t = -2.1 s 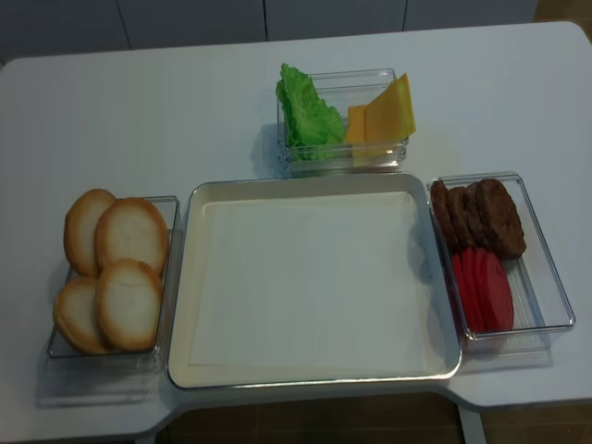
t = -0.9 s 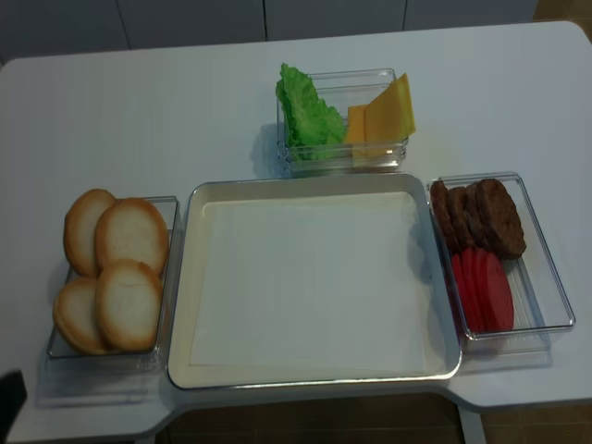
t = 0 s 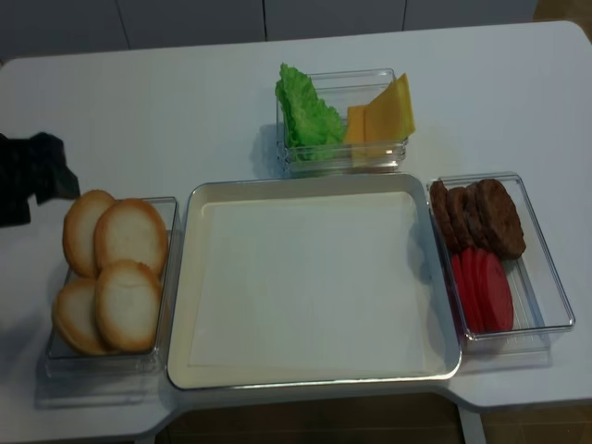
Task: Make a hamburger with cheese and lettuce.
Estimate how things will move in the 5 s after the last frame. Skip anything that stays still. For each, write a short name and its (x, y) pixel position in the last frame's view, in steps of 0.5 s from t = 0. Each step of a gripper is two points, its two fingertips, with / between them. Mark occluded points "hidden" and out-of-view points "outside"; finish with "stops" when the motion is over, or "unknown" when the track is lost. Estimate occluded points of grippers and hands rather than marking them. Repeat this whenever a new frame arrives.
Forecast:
toasted bun slice: (92, 234) (92, 234) (92, 234) (91, 234) (90, 232) (88, 230) (81, 219) (65, 168) (151, 144) (269, 201) (344, 255)
black robot gripper: (77, 190)/(28, 216) (83, 198)/(45, 219) (89, 207)/(62, 221) (94, 214)/(77, 222) (90, 214)/(80, 220) (86, 211)/(79, 216) (77, 197)/(71, 203) (57, 144)/(51, 151) (139, 117)/(132, 125) (259, 173)/(251, 180) (337, 228)/(329, 234)

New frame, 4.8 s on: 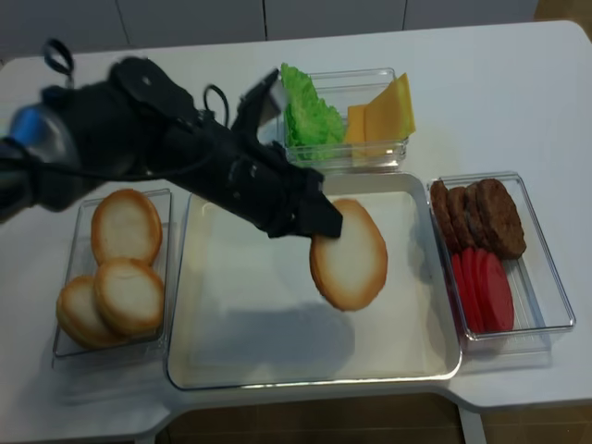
toasted bun slice: (348, 254) (336, 259) (319, 270) (314, 276) (311, 278) stops
black robot gripper: (340, 227)/(332, 232) (329, 234)/(321, 239) (313, 245)/(305, 251) (309, 251)/(302, 256) (315, 248)/(290, 259) (284, 237)/(248, 238) (241, 223)/(197, 211) (175, 194)/(129, 182) (57, 216)/(27, 218) outside outside

